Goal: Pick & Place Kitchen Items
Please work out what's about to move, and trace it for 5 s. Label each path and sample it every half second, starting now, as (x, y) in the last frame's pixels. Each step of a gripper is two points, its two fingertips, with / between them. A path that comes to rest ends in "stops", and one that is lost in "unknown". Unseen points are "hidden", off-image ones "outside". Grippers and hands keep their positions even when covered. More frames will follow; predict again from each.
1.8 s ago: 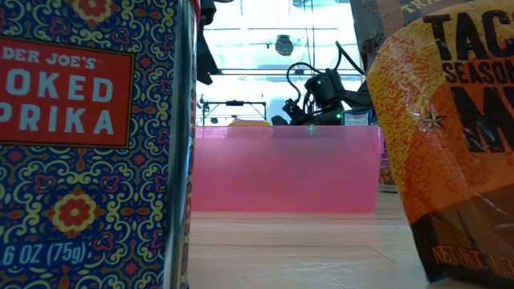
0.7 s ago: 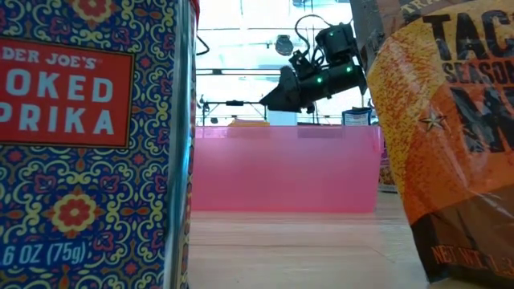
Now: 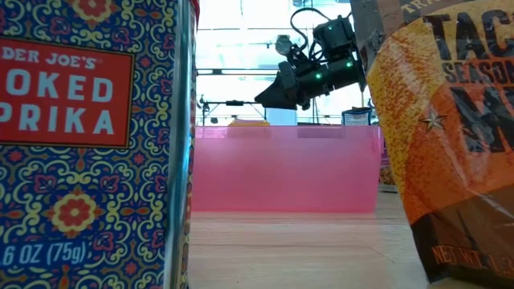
small white bottle with dark nozzle: hidden hidden hidden hidden hidden (194, 66) (204, 48) (221, 35) (237, 38) (246, 43) (244, 46)
robot's left gripper: (136, 139)/(154, 138) (130, 160)/(148, 161) (123, 177)/(140, 180) (131, 186)/(140, 188) (140, 155)/(146, 156) (180, 91)/(185, 88) (205, 59)/(208, 55) (225, 38)/(227, 33) (247, 54)/(250, 49) (251, 50)/(254, 46) (249, 55)/(253, 48)
robot's right gripper: (257, 98)/(263, 102) (255, 97)/(261, 101) (254, 96)/(260, 100) (254, 98)/(260, 101) (255, 101)/(261, 104) (255, 100)/(261, 104) (248, 71)/(251, 81) (248, 26)/(245, 42) (249, 13)/(245, 30) (247, 16)/(244, 26) (246, 18)/(244, 28)

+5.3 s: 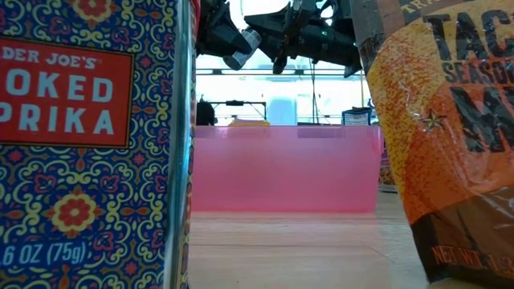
small white bottle with dark nozzle: (243, 47) (255, 77) (273, 105) hidden hidden hidden hidden hidden hidden hidden hidden
robot's left gripper: (246, 58)/(251, 52) (212, 68)/(221, 61) (220, 84)/(229, 79) (229, 101)/(238, 98) (229, 100)/(238, 98) (232, 98)/(242, 95) (233, 97)/(242, 94) (231, 97)/(241, 95) (202, 73)/(216, 73) (167, 107)/(182, 111) (168, 127)/(183, 127)
robot's right gripper: (246, 22)/(244, 32) (252, 52)/(252, 60) (268, 93)/(272, 97) (275, 99)/(280, 101) (269, 119)/(275, 120) (266, 138)/(272, 139) (261, 137)/(269, 138) (261, 135)/(268, 137) (259, 122)/(266, 125) (257, 82)/(264, 86) (259, 50)/(264, 56)

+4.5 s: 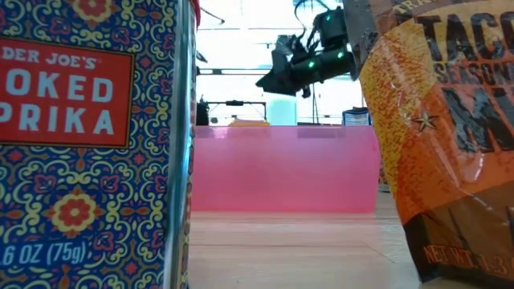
robot's left gripper: (167, 107)/(182, 111) (168, 127)/(183, 127) (171, 158)/(184, 162) (174, 180)/(186, 185) (181, 184)/(185, 185) (179, 180)/(179, 180) (187, 161)/(188, 162) (184, 159)/(192, 163) (185, 178)/(193, 182) (187, 188)/(188, 189) (176, 179)/(177, 179)
robot's right gripper: (257, 82)/(264, 86) (259, 50)/(264, 56) (255, 45)/(259, 52) (255, 46)/(259, 52) (255, 47)/(259, 53) stops

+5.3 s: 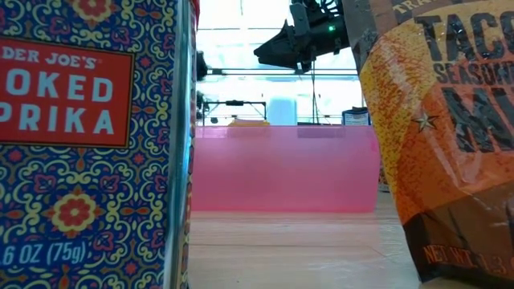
robot's left gripper: (182, 149)/(184, 149) (229, 119)/(230, 119) (251, 105)/(252, 104) (267, 113)/(268, 111) (275, 112)/(276, 110) (278, 105)/(280, 103) (274, 109)/(280, 104) (273, 113)/(280, 107) (272, 110)/(279, 105) (278, 101)/(284, 94) (289, 91)/(295, 83)
robot's right gripper: (255, 53)/(259, 59) (256, 57)/(260, 63) (253, 48)/(255, 55) (252, 46)/(254, 53) (252, 46)/(254, 53) (252, 46)/(254, 53) (252, 46)/(254, 53) (253, 48)/(255, 55) (275, 88)/(282, 88) (308, 112)/(314, 114) (322, 146)/(327, 148)

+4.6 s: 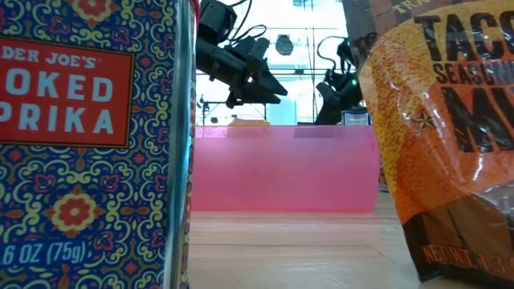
robot's left gripper: (281, 98)/(287, 91) (290, 91)/(296, 82) (290, 91)/(296, 83) (290, 91)/(296, 83) (290, 91)/(296, 83) (290, 92)/(296, 84) (289, 94)/(294, 87) (290, 92)/(295, 85) (290, 92)/(296, 84) (288, 95)/(294, 87) (263, 95)/(270, 90)
robot's right gripper: (314, 119)/(319, 121) (322, 153)/(328, 155) (322, 165)/(329, 166) (330, 172)/(337, 172) (334, 179)/(340, 178) (336, 177)/(337, 177) (325, 150)/(326, 150) (299, 120)/(301, 120) (295, 148)/(296, 148) (289, 152)/(291, 153) (286, 148)/(292, 150)

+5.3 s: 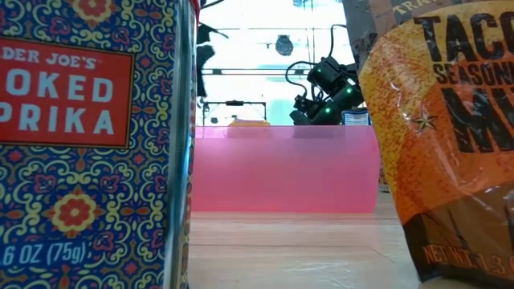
robot's left gripper: (200, 98)/(207, 98) (166, 137)/(173, 138) (152, 164)/(159, 165) (153, 174)/(159, 175) (151, 189)/(155, 190) (155, 186)/(156, 187) (176, 148)/(177, 148) (210, 107)/(211, 106) (250, 118)/(252, 117) (273, 128)/(274, 127) (269, 134)/(272, 133)
robot's right gripper: (286, 147)/(292, 148) (280, 125)/(286, 128) (274, 103)/(279, 107) (274, 103)/(278, 106) (273, 102)/(278, 106) (273, 103)/(278, 106) (274, 104)/(279, 107) (274, 104)/(279, 108) (271, 102)/(275, 106) (283, 120)/(286, 123) (301, 83)/(301, 88)

